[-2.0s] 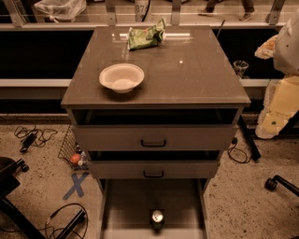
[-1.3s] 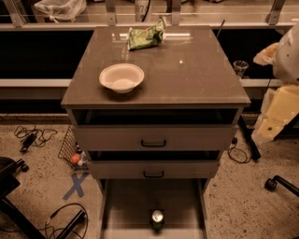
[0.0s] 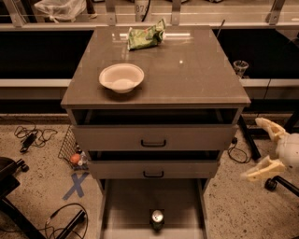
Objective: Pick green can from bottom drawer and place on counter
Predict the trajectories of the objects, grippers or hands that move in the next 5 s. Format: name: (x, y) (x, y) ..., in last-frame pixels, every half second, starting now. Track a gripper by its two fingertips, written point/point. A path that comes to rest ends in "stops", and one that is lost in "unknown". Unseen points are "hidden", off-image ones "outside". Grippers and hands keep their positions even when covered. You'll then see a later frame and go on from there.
robot gripper with yellow fingers: (256, 120)/(242, 176) (247, 128)/(235, 184) (241, 131)/(228, 186) (220, 154)/(207, 208) (196, 178)/(185, 229) (182, 184)/(173, 232) (177, 186)/(168, 232) (173, 190)/(166, 235) (170, 193)/(163, 235) (162, 197)/(157, 237) (156, 202)/(152, 234)

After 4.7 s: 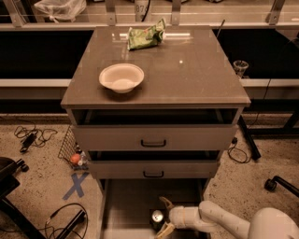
green can: (157, 220) (157, 220) (156, 218) (162, 210) (172, 196) (184, 175) (193, 148) (201, 131) (204, 122) (209, 101) (220, 56)
robot gripper with yellow fingers: (160, 198)/(156, 237) (153, 204)/(150, 232) (151, 205)/(148, 225) (156, 198)/(153, 215) (165, 183)/(162, 199) (176, 161)/(172, 176) (187, 132)/(181, 147) (194, 113)/(186, 129) (196, 104)/(189, 119) (202, 82)/(194, 96) (215, 34)/(204, 46)

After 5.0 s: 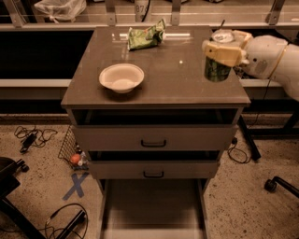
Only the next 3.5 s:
green can: (220, 56) (210, 51) (200, 45) (194, 43) (195, 49) (194, 49) (193, 48) (192, 48)
robot gripper with yellow fingers: (215, 34)/(204, 46) (206, 31)/(195, 41) (197, 28)/(187, 36) (191, 28)/(182, 34) (192, 34)/(184, 40) (192, 34)/(183, 40) (190, 34)/(181, 42) (188, 35)/(179, 44)

